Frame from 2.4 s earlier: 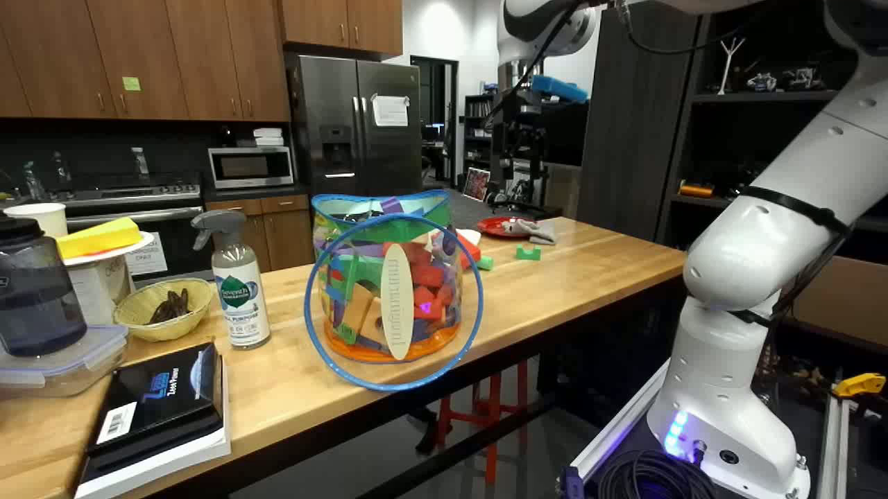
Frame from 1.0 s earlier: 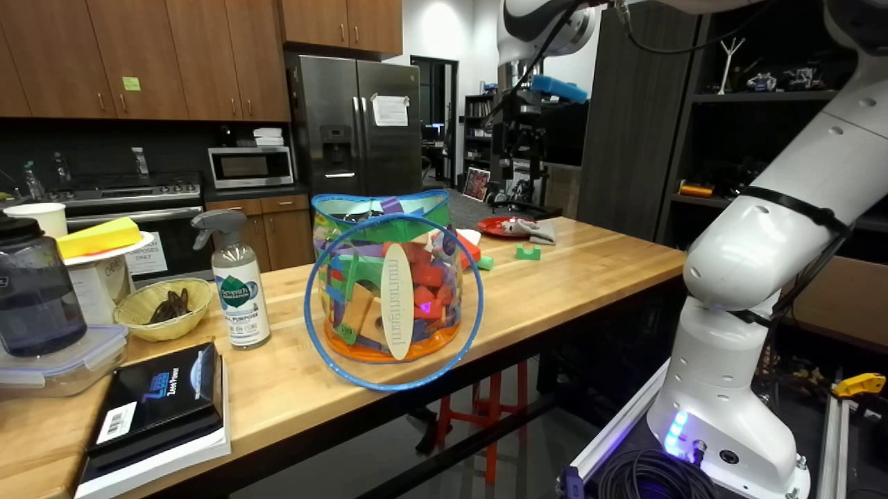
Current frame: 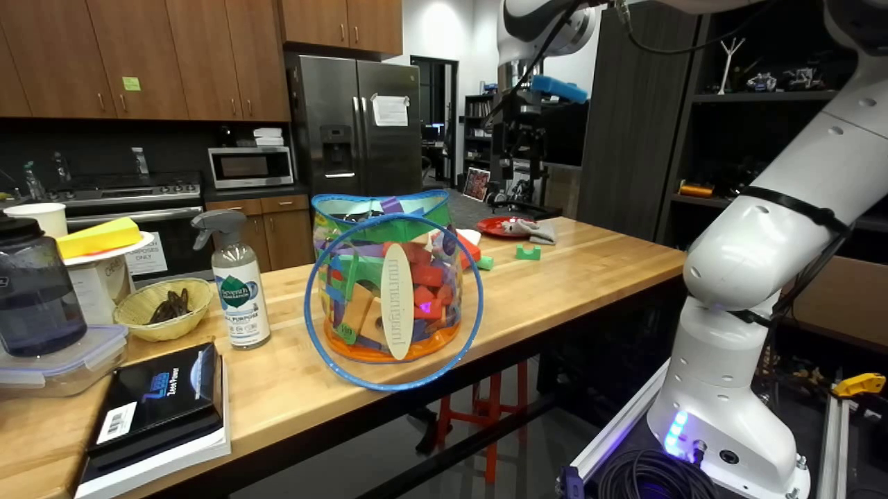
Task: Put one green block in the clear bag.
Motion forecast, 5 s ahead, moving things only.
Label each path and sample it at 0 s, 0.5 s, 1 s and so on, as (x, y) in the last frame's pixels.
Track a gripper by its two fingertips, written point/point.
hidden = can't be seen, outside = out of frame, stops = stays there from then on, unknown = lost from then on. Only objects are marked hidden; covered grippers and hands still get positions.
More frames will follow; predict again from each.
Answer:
gripper: (534, 181)/(509, 182) (542, 182)/(517, 183) (554, 181)/(528, 185) (548, 184)/(521, 190) (554, 186)/(526, 193) (563, 193)/(535, 200) (563, 194)/(535, 200) (558, 194)/(531, 200) (548, 199)/(520, 204) (546, 200)/(519, 205) (543, 209)/(515, 214)

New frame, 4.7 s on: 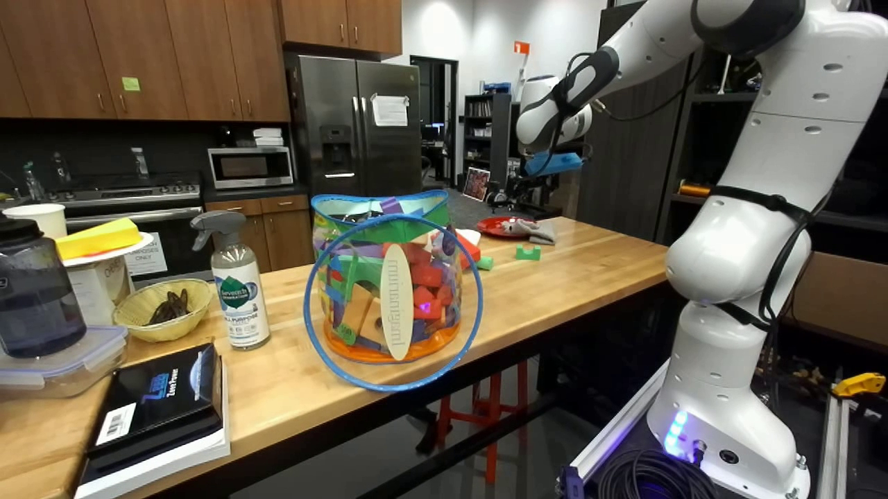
gripper: (545, 204)/(518, 209) (540, 213)/(512, 217) (537, 224)/(510, 228) (535, 228)/(508, 231) (532, 241)/(505, 244) (535, 237)/(508, 238) (531, 242)/(504, 243) (530, 244)/(505, 246) (523, 249)/(512, 250) (522, 248)/(515, 249) (525, 237)/(518, 238)

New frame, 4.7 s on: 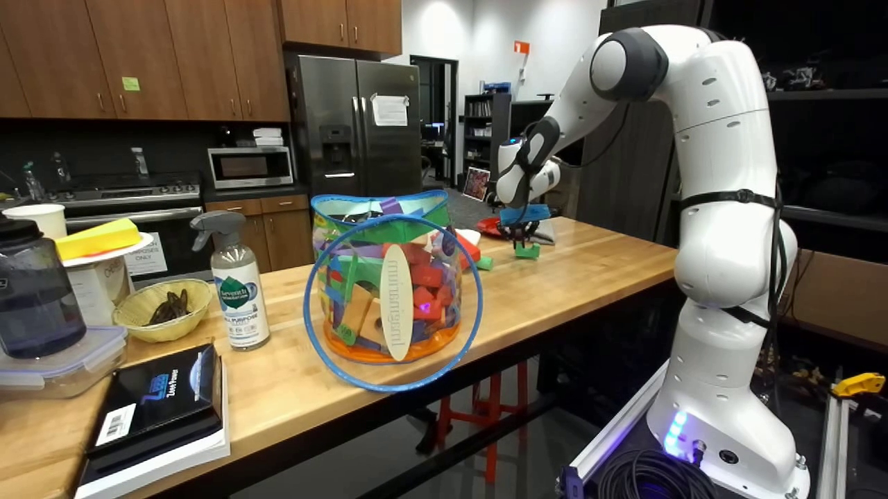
green arch block: (526, 251) (528, 229) (525, 203) (511, 183) (493, 167) (467, 160) (437, 158) (422, 165) (410, 174) (408, 190) (408, 199)
gripper: (523, 246)/(516, 247) (525, 226)/(518, 228) (520, 198)/(513, 201) (504, 180)/(497, 182) (486, 162)/(479, 163) (460, 155)/(453, 156) (430, 151)/(423, 152) (410, 160)/(404, 160) (402, 169)/(396, 171) (410, 180)/(404, 183) (426, 180)/(411, 188)

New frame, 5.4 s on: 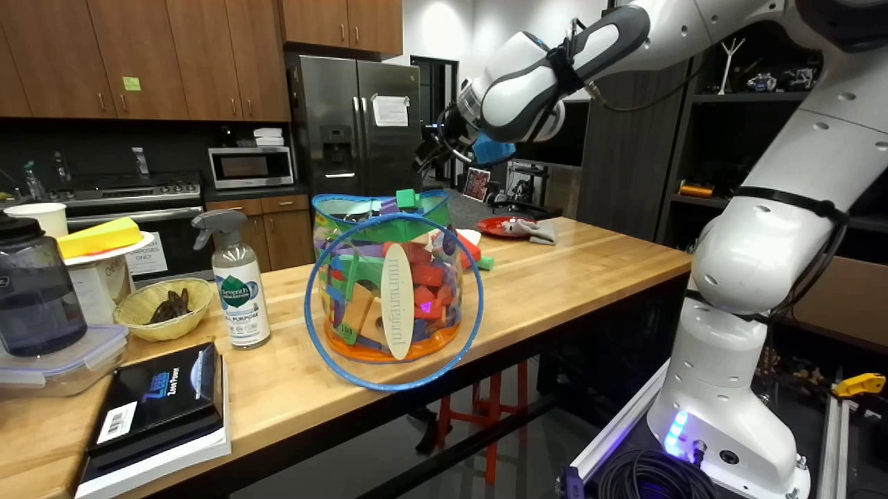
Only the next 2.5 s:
gripper: (437, 164)/(415, 170) (474, 160)/(448, 161) (515, 170)/(488, 177) (535, 181)/(510, 194) (536, 205)/(514, 220) (525, 221)/(502, 232)

